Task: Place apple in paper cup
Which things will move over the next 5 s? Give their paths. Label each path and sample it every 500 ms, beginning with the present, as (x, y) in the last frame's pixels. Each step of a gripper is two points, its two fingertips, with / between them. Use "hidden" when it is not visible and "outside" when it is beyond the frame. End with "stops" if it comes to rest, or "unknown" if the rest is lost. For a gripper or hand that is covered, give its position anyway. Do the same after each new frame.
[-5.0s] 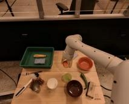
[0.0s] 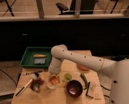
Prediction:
red-yellow apple: (54, 80) (54, 80) (53, 80) (53, 81) (53, 81) (52, 81) (51, 80) (51, 81) (52, 83) stops
robot's right gripper: (51, 83)/(50, 83) (51, 84)/(50, 83) (50, 84)/(49, 84) (50, 84)/(49, 84) (50, 84)/(49, 84) (52, 85)/(46, 84) (57, 84)/(42, 82) stops

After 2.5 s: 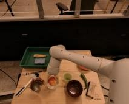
red-yellow apple: (52, 81) (51, 80) (51, 81) (52, 83) stops
robot's right gripper: (52, 85)/(46, 84) (57, 84)/(42, 82) stops

